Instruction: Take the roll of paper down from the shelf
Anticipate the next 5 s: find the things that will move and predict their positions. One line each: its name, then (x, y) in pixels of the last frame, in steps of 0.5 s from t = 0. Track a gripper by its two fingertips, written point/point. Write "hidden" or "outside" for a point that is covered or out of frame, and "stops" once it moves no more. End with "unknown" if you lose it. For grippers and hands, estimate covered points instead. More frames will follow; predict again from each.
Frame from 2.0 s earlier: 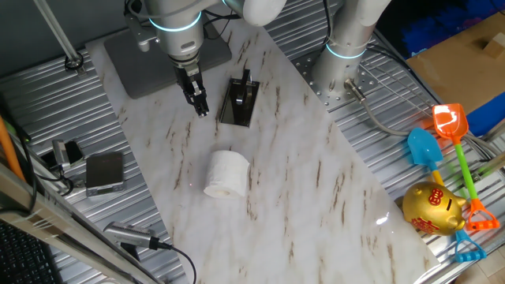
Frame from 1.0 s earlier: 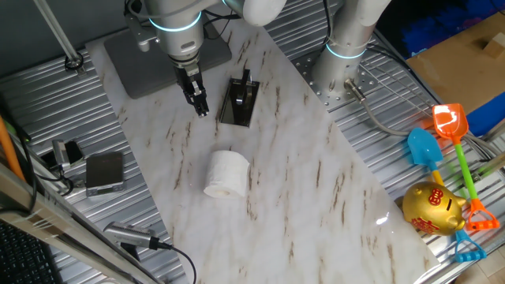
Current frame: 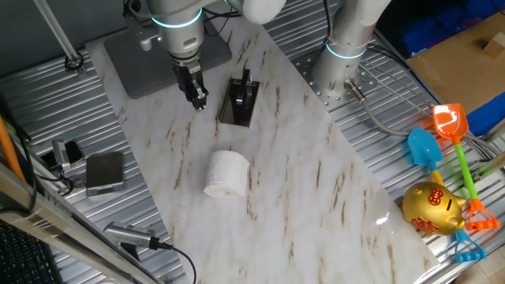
black robot gripper: (199, 110)/(202, 110) (195, 105)/(198, 106) (195, 105)/(198, 106) (194, 105)/(197, 106) (194, 105)/(197, 106) (192, 105)/(195, 106) (182, 109)/(185, 110) (168, 119)/(171, 119) (160, 129)/(163, 130) stops

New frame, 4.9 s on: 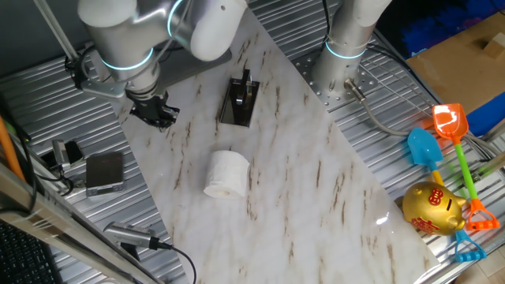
black robot gripper: (161, 130)/(164, 131) (161, 130)/(164, 130) (160, 131)/(164, 131) (163, 133)/(173, 134) (173, 138)/(195, 139) (182, 147)/(210, 150) (186, 154)/(215, 157) (185, 154)/(217, 156) (184, 155)/(220, 156) (188, 160)/(230, 161) (197, 168)/(240, 171)

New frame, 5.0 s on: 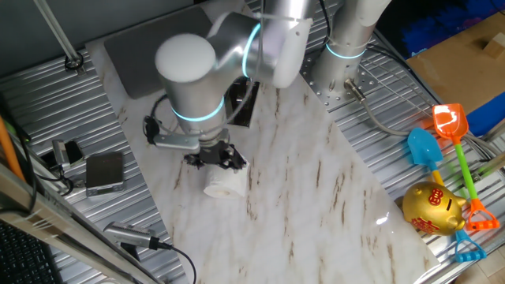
white paper roll: (227, 174) (227, 174) (227, 174) (227, 174) (227, 174) (227, 174) (227, 174) (228, 175) (228, 176) (229, 173) (231, 162)
black robot gripper: (197, 168)/(240, 171) (200, 172)/(242, 176) (202, 173)/(244, 176) (202, 173)/(244, 177) (202, 173)/(244, 177) (203, 173)/(244, 176) (203, 173)/(243, 177) (206, 175)/(240, 178) (208, 176)/(239, 180) (210, 173)/(239, 177) (211, 162)/(240, 165)

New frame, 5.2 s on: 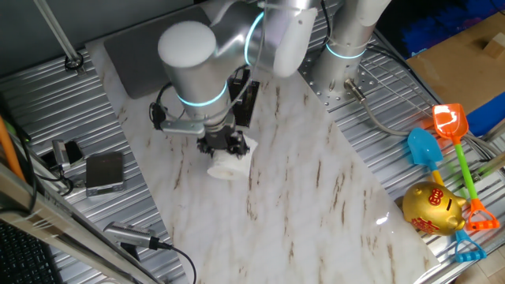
white paper roll: (231, 156) (235, 140) (236, 138) stops
black robot gripper: (212, 156)/(241, 159) (216, 140)/(245, 141) (218, 137)/(246, 138) stops

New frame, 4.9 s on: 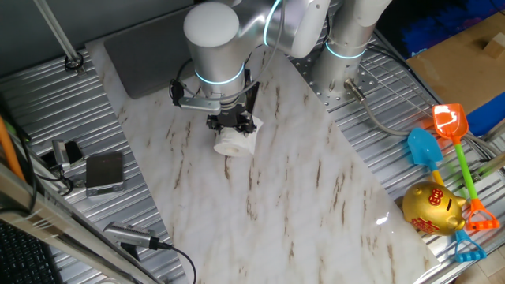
white paper roll: (238, 134) (238, 134) (238, 131) (241, 128) (243, 124) (245, 122) (246, 120) (248, 118) (249, 114) (251, 109) (250, 105)
black robot gripper: (219, 133)/(246, 136) (219, 133)/(246, 135) (220, 130)/(247, 132) (223, 126)/(250, 129) (226, 121)/(252, 124) (228, 119)/(254, 122) (229, 117)/(256, 119) (230, 114)/(257, 117) (232, 110)/(259, 112) (234, 106)/(261, 107) (234, 103)/(260, 104)

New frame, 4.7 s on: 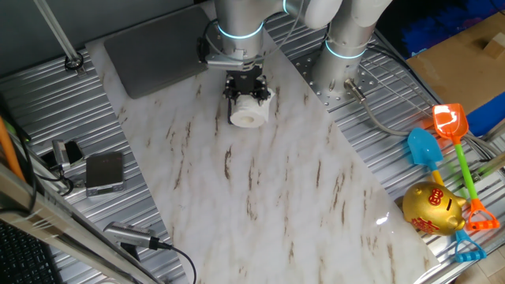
white paper roll: (251, 106) (249, 104) (248, 102) (246, 99) (245, 96) stops
black robot gripper: (235, 103)/(261, 105) (233, 102)/(259, 103) (231, 101)/(257, 100) (230, 99)/(256, 98) (228, 96)/(254, 95) (227, 93)/(253, 93) (226, 92)/(252, 91) (225, 91)/(252, 90) stops

